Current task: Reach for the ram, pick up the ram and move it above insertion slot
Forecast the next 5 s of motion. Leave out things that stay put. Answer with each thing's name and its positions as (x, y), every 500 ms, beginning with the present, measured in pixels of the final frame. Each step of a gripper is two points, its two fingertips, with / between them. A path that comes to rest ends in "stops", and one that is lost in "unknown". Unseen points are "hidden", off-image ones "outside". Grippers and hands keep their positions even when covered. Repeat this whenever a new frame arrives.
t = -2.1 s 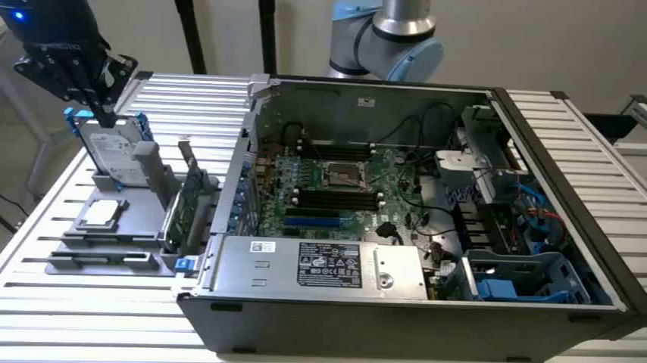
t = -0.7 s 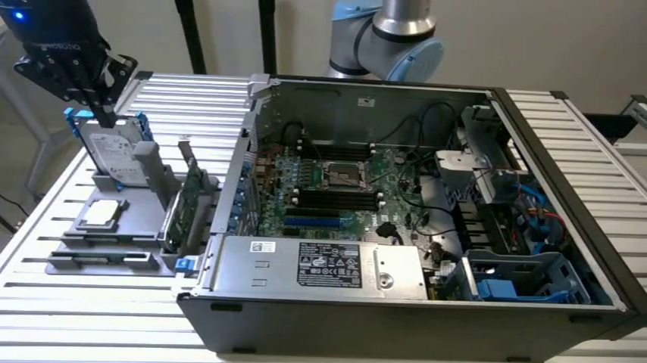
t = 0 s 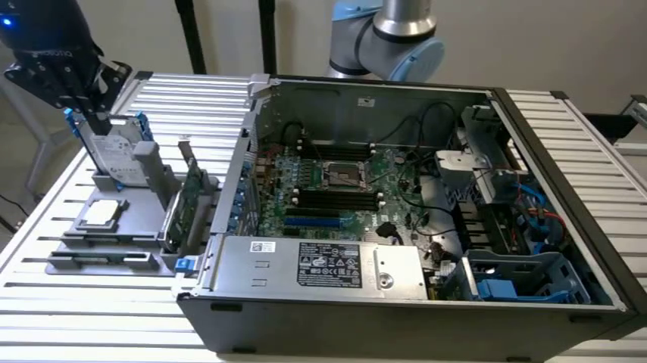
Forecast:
gripper: (110, 129)/(109, 129) (101, 140)/(100, 140) (89, 152)/(89, 152) (77, 164)/(76, 164) (66, 173)/(65, 173) stops

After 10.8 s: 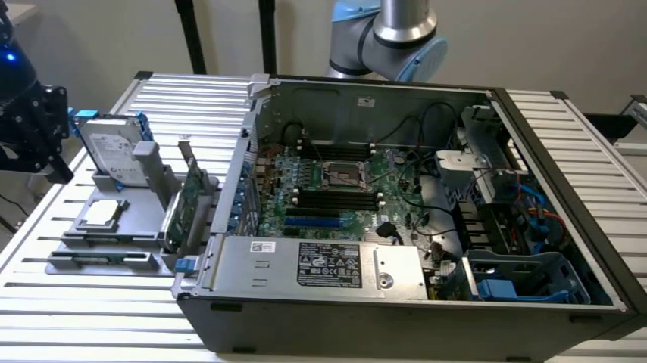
gripper: (65, 181)/(65, 182) (66, 182)/(66, 182) (66, 182)/(66, 182) (69, 178)/(64, 187) (73, 174)/(62, 195) (76, 180)/(65, 200) (80, 185)/(69, 205) (83, 190)/(73, 210) (86, 194)/(76, 215) (89, 199)/(80, 219) (92, 203)/(83, 224)

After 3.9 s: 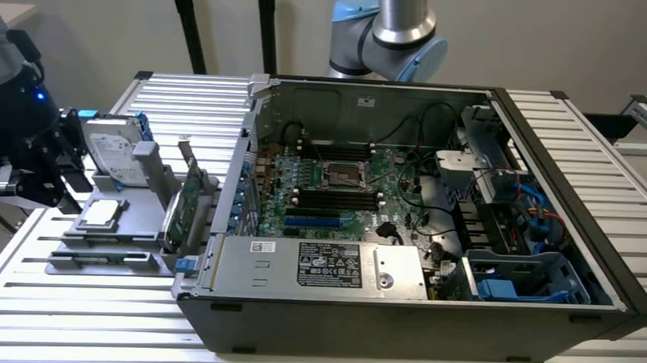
gripper: (86, 193)/(75, 214) (89, 198)/(79, 218) (92, 203)/(82, 223) (95, 207)/(85, 227) (97, 212)/(88, 232) (98, 219)/(89, 240) (100, 226)/(90, 247) (102, 231)/(92, 252) (105, 235)/(94, 256) (107, 239)/(97, 260) (110, 243)/(100, 263)

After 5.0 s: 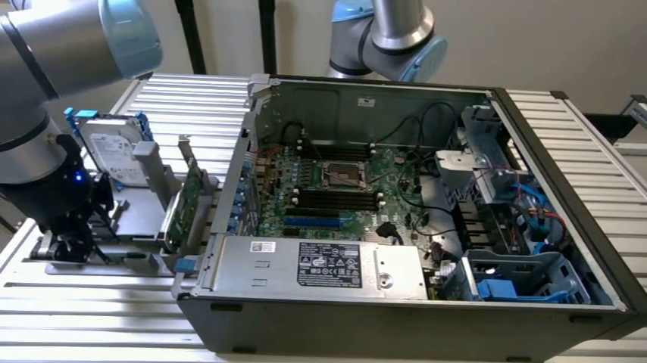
green RAM stick: (101, 258) (101, 258) (101, 258) (101, 258) (101, 258) (102, 257) (102, 257) (102, 257) (101, 256) (98, 252) (94, 246)
gripper: (110, 243)/(100, 263) (112, 246)/(102, 266) (113, 249)/(103, 269) (112, 249)/(102, 270) (110, 254)/(105, 265) (109, 257)/(106, 263) (108, 259)/(107, 261) (108, 259)/(107, 261) (108, 259)/(107, 261) (106, 257)/(106, 258) (101, 249)/(100, 251)

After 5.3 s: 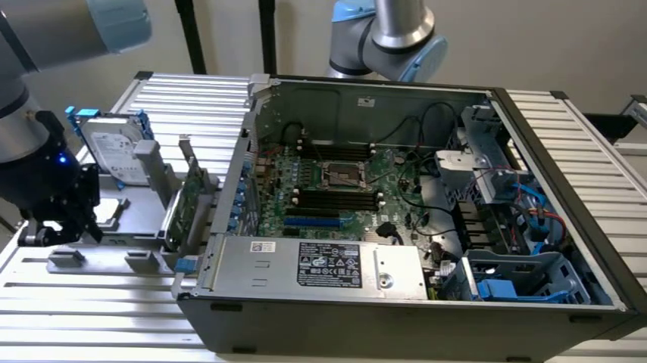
green RAM stick: (90, 241) (84, 232) (86, 222) (92, 212) (102, 199) (112, 187) (123, 176) (135, 168) (148, 160) (166, 153) (181, 150)
gripper: (97, 244)/(96, 246) (92, 235)/(91, 237) (90, 225)/(89, 227) (96, 214)/(95, 216) (108, 202)/(106, 204) (120, 190)/(119, 192) (134, 176)/(133, 178) (147, 164)/(146, 166) (161, 157)/(160, 159) (176, 152)/(175, 154) (194, 148)/(193, 150)

